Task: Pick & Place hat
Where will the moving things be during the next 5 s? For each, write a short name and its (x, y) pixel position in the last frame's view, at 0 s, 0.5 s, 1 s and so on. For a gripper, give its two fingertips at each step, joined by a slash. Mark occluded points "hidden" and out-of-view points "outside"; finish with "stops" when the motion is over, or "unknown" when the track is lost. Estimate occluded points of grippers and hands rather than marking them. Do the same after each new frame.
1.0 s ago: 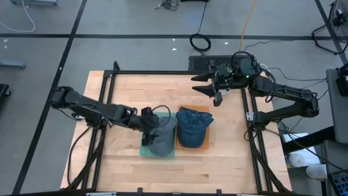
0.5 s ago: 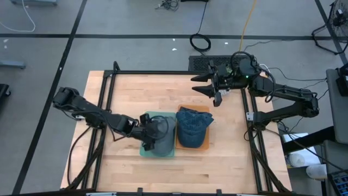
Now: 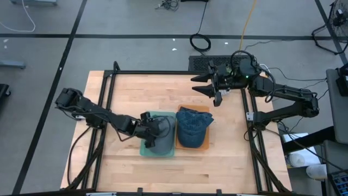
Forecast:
robot's left gripper: (156, 125)/(157, 133) (155, 119)/(157, 127) (136, 104)/(136, 105) (115, 93)/(115, 94) (113, 93)/(113, 94) (124, 101)/(124, 102) (127, 102)/(128, 104) (131, 105)/(131, 105) (135, 115)/(135, 116) (133, 124)/(133, 125) (135, 121)/(135, 124)
robot's right gripper: (192, 87)/(191, 80) (192, 87)/(191, 80) (191, 88)/(191, 86) (199, 95)/(199, 95) (213, 101)/(213, 101) (215, 108)/(215, 108) (215, 104)/(215, 104) stops

